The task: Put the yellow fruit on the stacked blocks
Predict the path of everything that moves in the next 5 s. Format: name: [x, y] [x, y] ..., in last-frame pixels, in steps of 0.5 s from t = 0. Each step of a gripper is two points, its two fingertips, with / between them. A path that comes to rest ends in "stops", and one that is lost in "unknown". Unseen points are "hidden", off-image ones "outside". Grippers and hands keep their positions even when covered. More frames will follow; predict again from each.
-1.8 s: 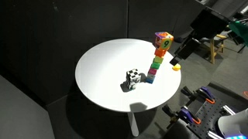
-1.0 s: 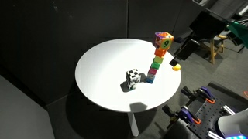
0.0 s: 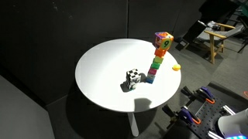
gripper: [184, 42]/[177, 49] [198, 36]/[191, 42] [208, 25]/[199, 28] [215, 23]/[204, 25] [215, 29]/[204, 30] [212, 32]/[201, 33] [209, 34]/[200, 35] [209, 35]/[200, 36] [210, 37]/[199, 38] [204, 41]/[194, 42] [199, 44]/[189, 45]

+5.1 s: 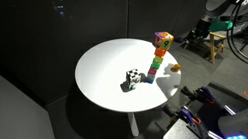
gripper: [197, 43]/[187, 46] [189, 43]/[179, 46] [185, 46]/[176, 48] [182, 46]/[174, 48] [182, 46]/[174, 48] [181, 49]/[173, 51] [182, 52]/[174, 55] [182, 56]/[175, 58] [182, 59]/[175, 62] [182, 61]/[175, 64] [182, 62]/[175, 65]

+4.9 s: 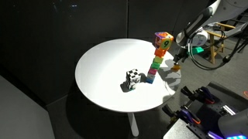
yellow toy fruit: [176, 67] [176, 67] [176, 67] [177, 65] [177, 63] [178, 61] [180, 57] [180, 55] [179, 53] stops
gripper: [182, 62]/[175, 65] [182, 63]/[175, 66] [182, 64]/[175, 67] [180, 65]/[175, 67] [180, 63]/[176, 65] [181, 59]/[176, 61] [183, 55]/[178, 57] [183, 53]/[179, 55] [182, 50]/[178, 53] [183, 48]/[178, 51] [183, 48]/[178, 51]

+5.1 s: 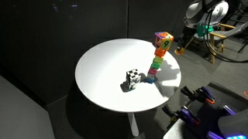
yellow toy fruit: [179, 51] [179, 50] [179, 47] [180, 44] [180, 41] [179, 38] [177, 36] [176, 33] [175, 30] [173, 28] [171, 26]
gripper: [183, 48]/[178, 51] [182, 48]/[178, 50] [182, 45]/[178, 48] [183, 41]/[179, 44] [184, 38]/[179, 41] [182, 35]/[178, 38] [180, 33]/[176, 36] [180, 30]/[176, 33] [178, 27]/[174, 30] [177, 24]/[173, 27] [174, 23]/[171, 26]

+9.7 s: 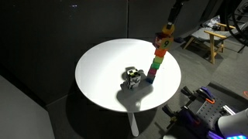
gripper: [171, 25]/[169, 28] [171, 25]/[168, 28] [170, 24]/[168, 28] [169, 25]/[167, 29] [169, 26]/[166, 30] [169, 26]/[166, 30] [170, 24]/[166, 29] [170, 24]/[166, 29] [171, 22]/[166, 28] [175, 22]/[169, 27] [182, 24]/[176, 29]

